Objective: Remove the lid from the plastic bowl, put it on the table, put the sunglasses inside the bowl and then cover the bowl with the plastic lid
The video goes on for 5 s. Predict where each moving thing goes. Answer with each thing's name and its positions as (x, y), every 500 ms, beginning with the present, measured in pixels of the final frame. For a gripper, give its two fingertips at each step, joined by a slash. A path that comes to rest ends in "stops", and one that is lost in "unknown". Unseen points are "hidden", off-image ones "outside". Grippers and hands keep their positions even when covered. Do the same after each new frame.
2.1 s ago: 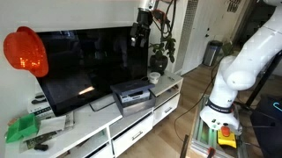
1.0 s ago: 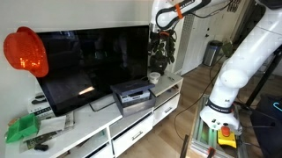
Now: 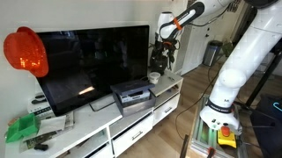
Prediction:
gripper: (159, 57)/(154, 60) (164, 67)/(158, 71) (160, 72)/(155, 75) (159, 72)/(154, 74) (165, 73)/(158, 75) (164, 75)/(158, 75) (162, 76)/(157, 75) (160, 76)/(157, 76) (159, 76)/(159, 76) (159, 75)/(158, 75) (157, 72)/(157, 72)

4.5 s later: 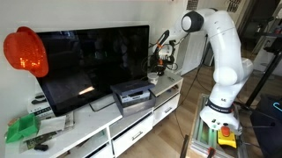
clear plastic lid: (152, 75) (158, 73) (164, 71) (170, 69) (169, 76) (168, 78) stops
gripper: (159, 75)/(158, 75) (157, 71)/(157, 71) (164, 65)/(164, 65) (175, 68)/(175, 68) (173, 75)/(173, 75) (170, 74)/(167, 74) (171, 70)/(165, 70) (175, 73)/(167, 73) (174, 75)/(168, 75) (172, 77)/(168, 77) (170, 76)/(169, 76)

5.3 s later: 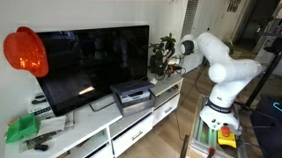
small sunglasses: (169, 78) (170, 74) (167, 73) (163, 74) (160, 74) (157, 75) (155, 75) (156, 77) stops
gripper: (170, 76)/(169, 76) (171, 73)/(170, 73) (169, 68)/(168, 69) (163, 69)/(162, 69) (162, 69)/(162, 69) (158, 71)/(157, 71) (156, 70)/(155, 71) (155, 71)/(155, 72) (155, 73)/(154, 73) (154, 74)/(153, 74) (156, 71)/(151, 74)

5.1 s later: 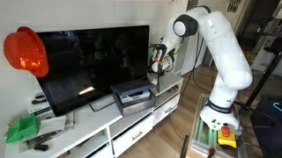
clear plastic lid: (167, 78) (167, 78) (167, 78) (167, 78) (167, 78) (167, 78) (167, 78) (167, 78) (166, 79) (164, 76) (160, 70)
gripper: (156, 71)/(151, 74) (159, 67)/(153, 70) (165, 66)/(159, 70) (174, 70)/(168, 73) (174, 75)/(168, 78) (174, 76)/(168, 78) (175, 80)/(169, 82) (171, 82)/(168, 83) (169, 81)/(169, 81) (169, 75)/(169, 75) (167, 68)/(167, 68)

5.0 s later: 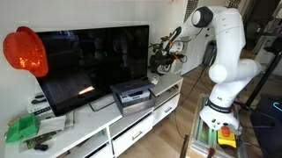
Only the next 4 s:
clear plastic lid: (160, 70) (158, 71) (157, 73) (155, 74) (155, 75) stops
gripper: (167, 68)/(167, 68) (162, 69)/(162, 69) (162, 73)/(161, 73) (160, 73)/(160, 73) (159, 74)/(158, 74) (159, 74)/(158, 74) (159, 74)/(159, 74) (160, 74)/(158, 74) (162, 68)/(157, 68)

